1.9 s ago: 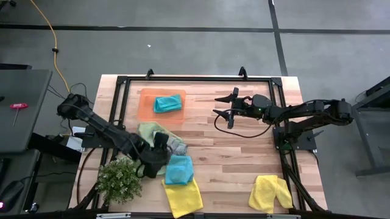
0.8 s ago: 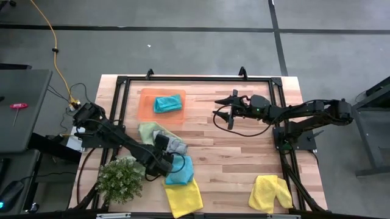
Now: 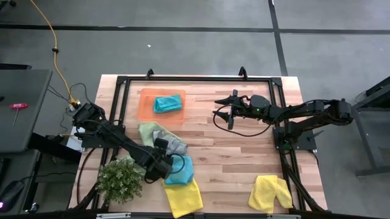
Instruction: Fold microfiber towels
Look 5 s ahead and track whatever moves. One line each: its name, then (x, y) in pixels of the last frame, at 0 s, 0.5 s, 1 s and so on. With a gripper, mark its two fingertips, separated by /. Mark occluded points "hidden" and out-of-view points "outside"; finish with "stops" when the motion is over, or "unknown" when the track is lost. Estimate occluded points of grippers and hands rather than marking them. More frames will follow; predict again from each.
grey microfiber towel: (171, 145) (171, 145) (171, 145) (171, 145) (171, 145) (171, 145) (171, 145) (171, 145) (174, 145) (184, 137) (208, 117)
robot's left gripper: (163, 156)/(162, 161) (164, 154)/(162, 161) (164, 150)/(163, 154) (163, 140)/(163, 140) (162, 147)/(161, 152) (164, 150)/(163, 157) (164, 151)/(163, 157) (164, 152)/(163, 158) (166, 151)/(166, 151) (188, 124)/(188, 124) (210, 109)/(210, 109)
robot's right gripper: (213, 111)/(214, 102) (213, 111)/(214, 102) (213, 111)/(214, 102) (213, 111)/(214, 102) (213, 112)/(214, 103) (213, 112)/(215, 103) (213, 112)/(215, 103) (213, 112)/(215, 103) (213, 112)/(215, 103) (218, 113)/(219, 104) (229, 115)/(231, 106)

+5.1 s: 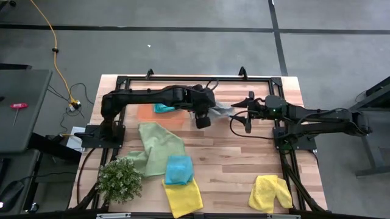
grey microfiber towel: (213, 113) (211, 120) (208, 125) stops
robot's left gripper: (207, 109)/(207, 109) (209, 132)/(209, 136) (199, 146)/(198, 152) (206, 134)/(206, 140) (211, 130)/(209, 135) (215, 129)/(215, 130) (214, 116)/(214, 116) (211, 130)/(210, 133) (211, 131)/(208, 138) (213, 129)/(211, 134) (209, 130)/(208, 132)
robot's right gripper: (230, 116)/(231, 106) (230, 117)/(231, 108) (230, 118)/(232, 109) (230, 118)/(232, 109) (230, 118)/(232, 109) (231, 116)/(233, 107) (232, 112)/(237, 106) (231, 110)/(236, 103) stops

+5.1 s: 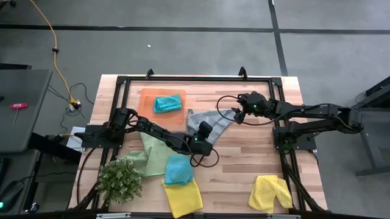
grey microfiber towel: (208, 125) (208, 125) (208, 125) (208, 125) (208, 125) (208, 125) (208, 125) (210, 120) (221, 115) (230, 126) (227, 126)
robot's left gripper: (209, 130)/(207, 132) (208, 128)/(206, 130) (211, 123)/(211, 123) (209, 122)/(209, 122) (209, 122)/(209, 122) (209, 123)/(209, 123) (210, 122)/(210, 122) (212, 101)/(212, 101) (219, 101)/(219, 101) (224, 122)/(224, 122) (212, 118)/(212, 118)
robot's right gripper: (232, 108)/(237, 102) (232, 108)/(237, 102) (233, 108)/(238, 104) (230, 111)/(233, 108) (229, 112)/(231, 109) (229, 114)/(231, 110) (231, 113)/(232, 111) (233, 109)/(233, 109) (247, 104)/(247, 104) (261, 102)/(261, 102) (254, 108)/(254, 108)

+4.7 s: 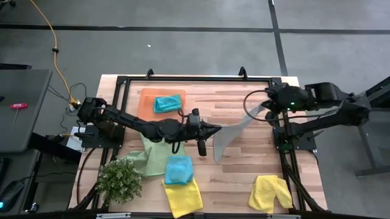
grey microfiber towel: (232, 133) (225, 122) (218, 115) (216, 114) (216, 113) (216, 116) (215, 120) (214, 122) stops
robot's left gripper: (221, 127)/(221, 127) (207, 106)/(207, 106) (198, 91)/(198, 91) (199, 91)/(199, 91) (197, 86)/(197, 86) (204, 99)/(204, 99) (199, 115)/(199, 115) (198, 128)/(198, 128) (195, 134)/(195, 134) (194, 140)/(194, 142) (194, 139)/(194, 143)
robot's right gripper: (260, 106)/(260, 106) (253, 101)/(253, 101) (245, 100)/(245, 100) (244, 98)/(244, 98) (243, 103)/(243, 103) (246, 108)/(246, 108) (243, 119)/(243, 119) stops

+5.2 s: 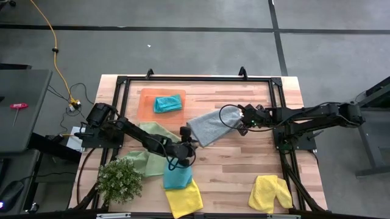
robot's left gripper: (198, 142)/(197, 147) (202, 141)/(201, 147) (205, 144)/(203, 150) (205, 143)/(204, 149) (203, 143)/(202, 149) (201, 141)/(201, 142) (191, 133)/(191, 133) (187, 135)/(187, 135) (187, 137)/(187, 140) stops
robot's right gripper: (240, 120)/(241, 119) (232, 115)/(238, 109) (232, 113)/(237, 107) (232, 114)/(237, 108) (232, 115)/(237, 109) (231, 116)/(236, 110) (231, 116)/(236, 110) (232, 117)/(237, 111) (232, 118)/(237, 112) (233, 120)/(239, 114) (231, 126)/(234, 123)

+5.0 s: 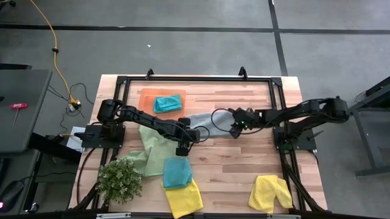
grey microfiber towel: (211, 124) (211, 126) (222, 129) (226, 130) stops
robot's left gripper: (188, 135)/(188, 141) (190, 134)/(190, 140) (202, 126)/(202, 133) (204, 122)/(204, 122) (203, 124)/(203, 124) (198, 112)/(198, 112) (206, 123)/(206, 123) (206, 125)/(206, 125) (200, 132)/(200, 132) (197, 138)/(197, 138) (197, 138)/(197, 138)
robot's right gripper: (231, 126)/(234, 123) (237, 130)/(237, 129) (249, 136)/(249, 136) (248, 137)/(248, 137) (247, 137)/(247, 137) (248, 137)/(248, 137) (250, 134)/(250, 134) (252, 127)/(254, 125) (253, 121)/(259, 117) (250, 123)/(256, 120) (249, 125)/(254, 121)

